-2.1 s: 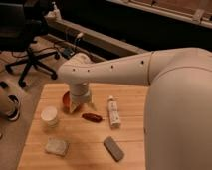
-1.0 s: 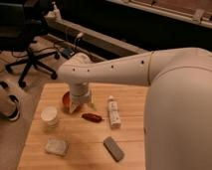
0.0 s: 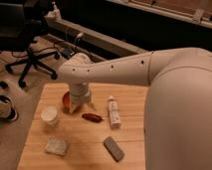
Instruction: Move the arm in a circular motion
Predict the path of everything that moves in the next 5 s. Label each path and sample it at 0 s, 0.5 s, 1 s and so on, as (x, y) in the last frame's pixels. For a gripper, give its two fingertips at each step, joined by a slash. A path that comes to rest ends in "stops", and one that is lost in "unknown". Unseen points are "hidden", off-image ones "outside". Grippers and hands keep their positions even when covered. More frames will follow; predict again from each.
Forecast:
robot's right gripper: (74, 112)/(97, 109) (73, 111)/(96, 109) (68, 101)/(90, 96) (80, 81)/(99, 77) (108, 73)/(128, 71) (137, 85)/(159, 86) (128, 105)/(151, 106) (85, 122)/(108, 114) (52, 118)/(73, 105) (63, 79)/(82, 69) (93, 66)/(112, 60)

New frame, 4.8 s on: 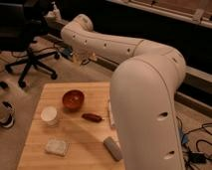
robot's right gripper: (79, 67)/(97, 60) (121, 73)/(141, 70) (142, 98)/(165, 98) (103, 117)/(126, 108) (55, 130)/(76, 113) (50, 97)/(68, 84) (77, 73)/(94, 65) (108, 69)/(127, 65) (129, 84)/(151, 81) (131, 105)/(155, 99) (99, 130)/(120, 116)

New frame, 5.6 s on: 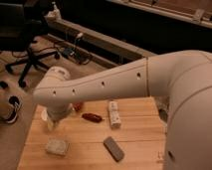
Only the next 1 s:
robot's right gripper: (53, 129)/(74, 113) (45, 99)/(65, 87) (64, 79)/(83, 71)

